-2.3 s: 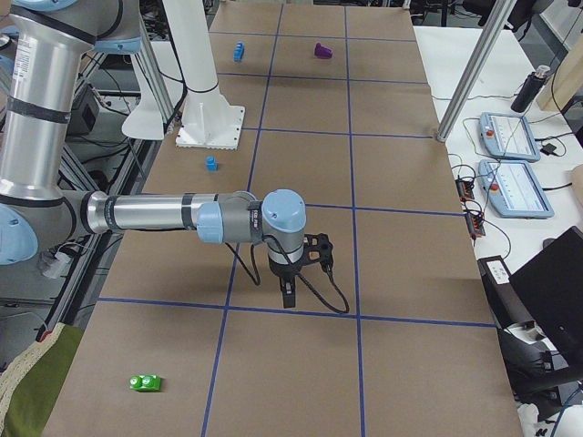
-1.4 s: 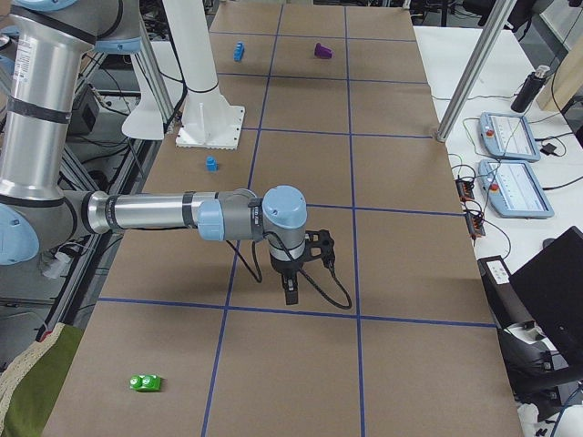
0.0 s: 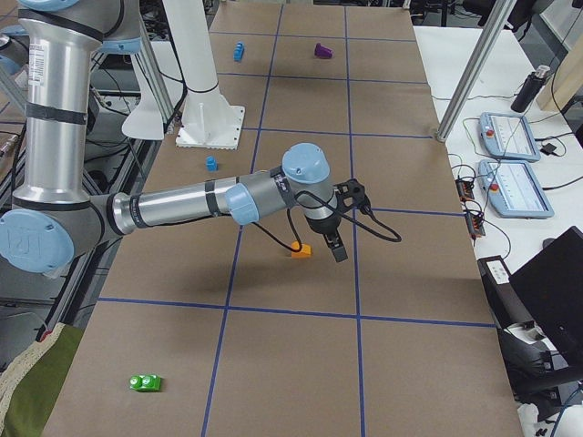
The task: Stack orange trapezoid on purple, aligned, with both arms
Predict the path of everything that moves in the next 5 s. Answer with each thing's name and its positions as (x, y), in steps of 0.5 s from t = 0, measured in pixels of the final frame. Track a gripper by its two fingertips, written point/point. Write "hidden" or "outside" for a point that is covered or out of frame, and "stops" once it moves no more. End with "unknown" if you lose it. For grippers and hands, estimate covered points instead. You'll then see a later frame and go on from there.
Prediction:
purple trapezoid block: (322, 51) (322, 51) (322, 51) (323, 50) (325, 49) (326, 48) (323, 68) (318, 94) (313, 119) (312, 126) (312, 127)
robot's left gripper: outside (333, 16)/(327, 22) (328, 40)/(323, 48) (325, 46)/(320, 54) (323, 51)/(321, 54) (325, 48)/(323, 51) (326, 62)/(325, 66) (319, 104)/(318, 109) (311, 121)/(311, 125) (309, 124)/(308, 129) (309, 125)/(308, 130)
robot's right gripper: (327, 231)/(340, 258) (321, 212)/(333, 237) (320, 210)/(331, 235) (320, 210)/(331, 235) (319, 210)/(331, 235) (320, 210)/(331, 235) (321, 209)/(332, 234) (322, 208)/(334, 233) stops

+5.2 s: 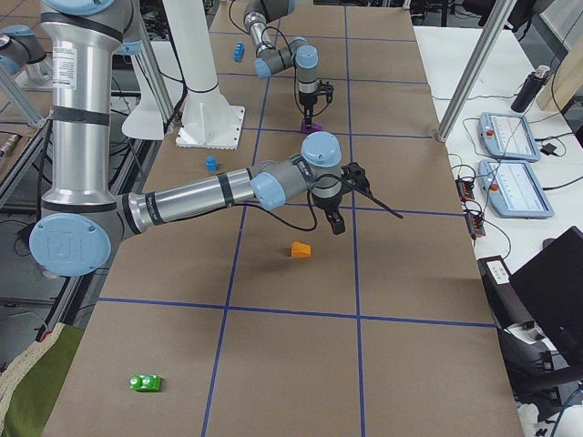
robot's left gripper: (309, 125)/(308, 130) (309, 125)/(308, 130) (307, 125)/(307, 131) (308, 118)/(306, 130) (313, 87)/(308, 97) (331, 35)/(323, 43) (343, 6)/(333, 15) stops
robot's right gripper: (324, 206)/(336, 231) (325, 205)/(337, 230) (325, 206)/(338, 230) (325, 206)/(337, 231) (322, 206)/(331, 230) (313, 211)/(319, 236) (306, 219)/(309, 243) (305, 234)/(306, 257) (304, 242)/(304, 261) (302, 243)/(303, 257) (301, 244)/(302, 254)

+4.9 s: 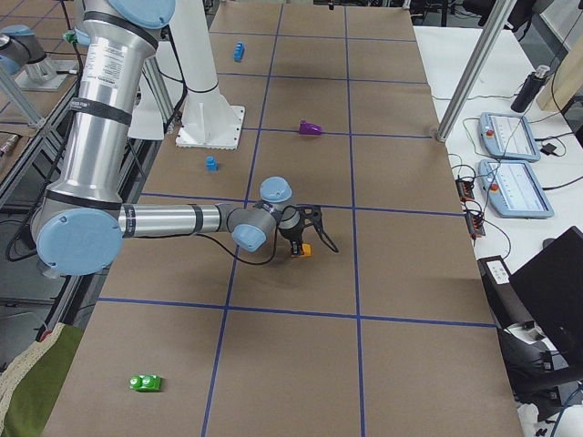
orange trapezoid block: (301, 250) (305, 225) (312, 182) (316, 136) (310, 115) (308, 115) stops
robot's left gripper: (342, 3)/(332, 11) (341, 1)/(332, 10) outside outside stops
robot's right gripper: (301, 244)/(302, 255) (303, 227)/(304, 236) (316, 179)/(317, 187) (315, 129)/(316, 136) (310, 109)/(310, 115) (308, 110)/(308, 116) (306, 116)/(305, 121) stops

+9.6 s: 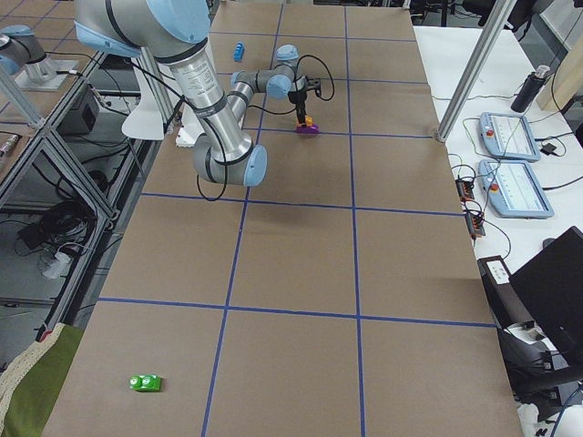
robot's right gripper: (304, 118)/(305, 127) (304, 109)/(304, 123) (319, 94)/(320, 109) (348, 118)/(354, 136) (354, 185)/(365, 207) (324, 253)/(332, 282) (302, 276)/(307, 306) (298, 277)/(301, 309) stops

